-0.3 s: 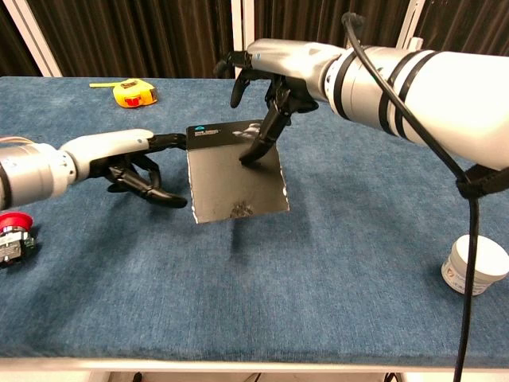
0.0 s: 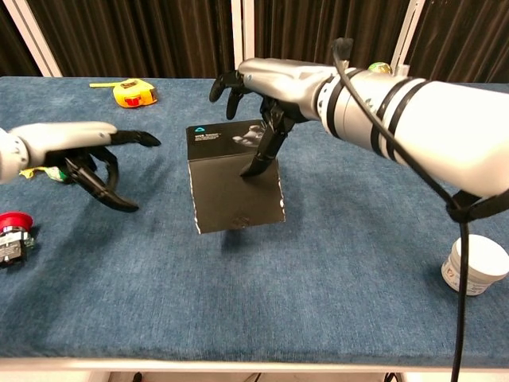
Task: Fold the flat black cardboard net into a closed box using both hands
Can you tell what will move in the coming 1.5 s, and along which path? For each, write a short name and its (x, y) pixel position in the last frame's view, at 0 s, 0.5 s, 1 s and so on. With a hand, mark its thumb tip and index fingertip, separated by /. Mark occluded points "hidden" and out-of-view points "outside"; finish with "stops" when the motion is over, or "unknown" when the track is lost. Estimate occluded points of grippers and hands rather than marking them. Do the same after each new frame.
black cardboard box: (235, 174) (232, 168) (230, 166) (235, 159)
left robot hand: (137, 208)/(159, 143) (116, 166)/(136, 93) (98, 151)/(118, 73) outside
right robot hand: (243, 174)/(230, 118) (244, 182)/(231, 149) (246, 175)/(235, 146) (370, 94)/(356, 41)

